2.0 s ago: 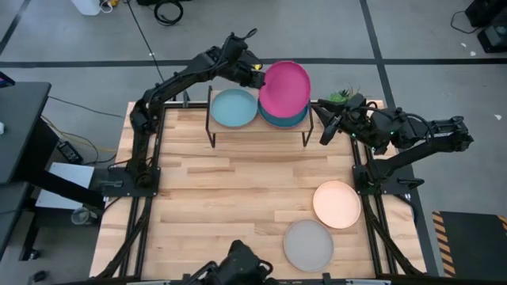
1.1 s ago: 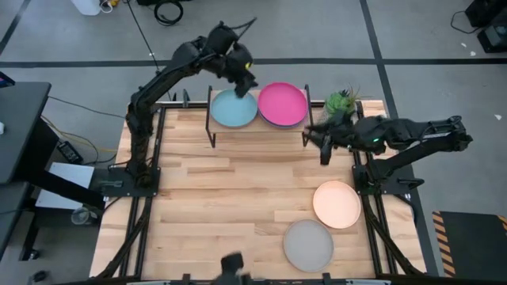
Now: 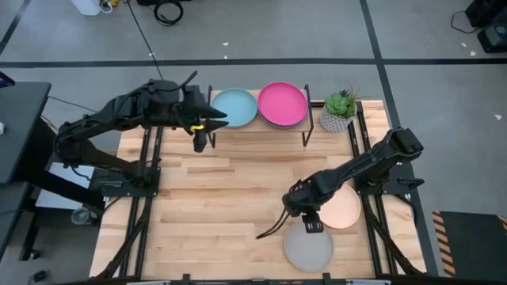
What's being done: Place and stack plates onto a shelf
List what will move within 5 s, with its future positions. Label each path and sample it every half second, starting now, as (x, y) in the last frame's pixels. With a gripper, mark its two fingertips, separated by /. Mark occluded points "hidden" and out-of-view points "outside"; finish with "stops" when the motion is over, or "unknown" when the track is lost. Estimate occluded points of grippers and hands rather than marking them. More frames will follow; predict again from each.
gray plate: (308, 245) (308, 245) (308, 247) (291, 214) (269, 147) (262, 134) (259, 129) (258, 129) (237, 105) (231, 100) (232, 103)
robot's left gripper: (227, 116)/(229, 122) (223, 111)/(224, 118) (223, 112)/(224, 118) (220, 115)/(222, 120) (222, 119)/(228, 126) (240, 117)/(247, 121) (247, 120)/(249, 121) (247, 119)/(248, 119) (224, 99)/(226, 99) (215, 91)/(217, 91) (213, 93)/(220, 95)
robot's right gripper: (307, 223)/(305, 214) (305, 224)/(303, 217) (303, 223)/(303, 223) (294, 191)/(294, 191) (284, 131)/(284, 130) (280, 115)/(280, 115) (278, 113)/(278, 113) (272, 111)/(275, 106) (292, 84)/(301, 75) (293, 87)/(301, 78) (294, 91)/(302, 82)

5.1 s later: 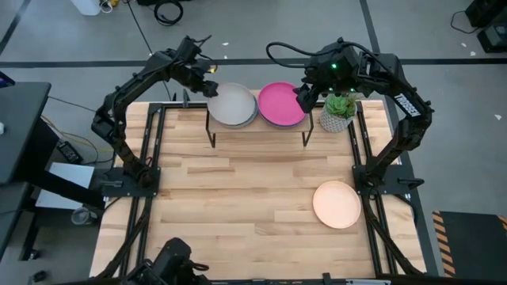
peach plate: (337, 204) (337, 204) (337, 204) (337, 204) (337, 204) (337, 204) (337, 205) (327, 202) (309, 197) (292, 191) (283, 185)
robot's left gripper: (210, 92)/(218, 95) (220, 95)/(225, 99) (222, 99)/(226, 107) (214, 102)/(217, 111) (215, 113)/(218, 123) (215, 115)/(217, 125) (215, 116)/(217, 125) (214, 113)/(218, 122) (215, 113)/(218, 123) (233, 136)/(230, 152) (257, 159)/(250, 171)
robot's right gripper: (293, 91)/(301, 82) (295, 99)/(302, 90) (296, 138)/(299, 127) (300, 168)/(300, 156) (318, 185)/(315, 175) (329, 194)/(324, 186) (325, 195)/(318, 188) (324, 191)/(323, 190) (316, 199)/(315, 198) (295, 183)/(295, 183) (290, 180)/(290, 180)

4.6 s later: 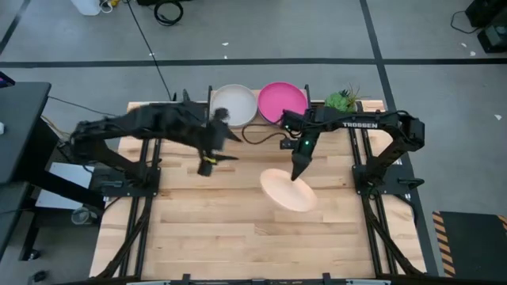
peach plate: (288, 190) (282, 184) (275, 178) (269, 173) (267, 173) (265, 170) (260, 156) (241, 127) (227, 103) (228, 101) (232, 103)
robot's left gripper: (241, 142)/(237, 158) (257, 161)/(249, 173) (245, 147)/(241, 161) (246, 155)/(240, 168) (255, 167)/(250, 173) (252, 169)/(251, 171) (246, 159)/(245, 161) (224, 120)/(224, 123) (225, 107)/(224, 110) (224, 105)/(223, 108) (227, 105)/(228, 115)
robot's right gripper: (293, 181)/(293, 181) (289, 180)/(289, 180) (282, 175)/(282, 175) (280, 166)/(280, 166) (280, 166)/(280, 166) (276, 161)/(277, 162) (279, 109)/(280, 112) (306, 75)/(307, 76) (314, 89)/(316, 88) (312, 94)/(314, 92) (311, 96)/(313, 94)

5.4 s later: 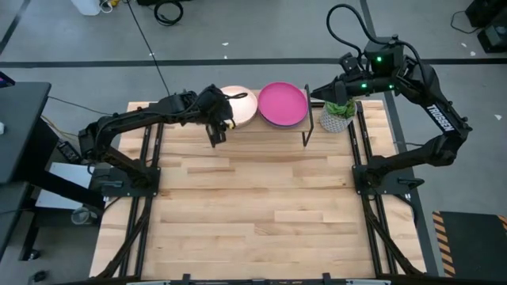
robot's left gripper: (227, 113)/(229, 123) (231, 104)/(234, 112) (234, 107)/(238, 113) (262, 102)/(265, 109) (264, 106)/(268, 113) (259, 102)/(263, 108) (258, 103)/(262, 109) (255, 96)/(259, 103) (254, 111)/(255, 116) (253, 137)/(253, 138) (225, 144)/(225, 144)
robot's right gripper: (310, 95)/(312, 93) (310, 93)/(312, 92) (307, 94)/(310, 92) (307, 92)/(310, 90) (306, 94)/(308, 92) (306, 94)/(308, 91) (306, 93)/(308, 90) (308, 97)/(311, 92) (316, 103)/(319, 98) (322, 115)/(325, 112) (321, 130)/(322, 129)

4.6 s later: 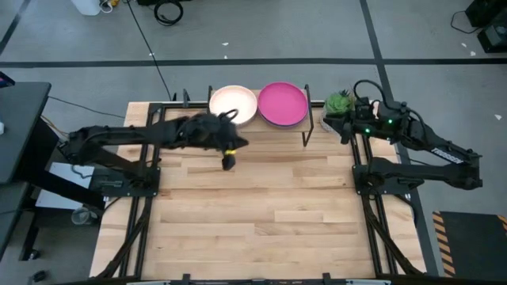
robot's left gripper: (250, 141)/(251, 142) (219, 144)/(220, 144) (207, 152)/(207, 152) (203, 154)/(203, 155) (200, 151)/(200, 151) stops
robot's right gripper: (323, 118)/(325, 115) (321, 132)/(322, 131) (318, 141)/(318, 140) (318, 145)/(318, 144) (317, 150)/(317, 149) (318, 146)/(318, 145) stops

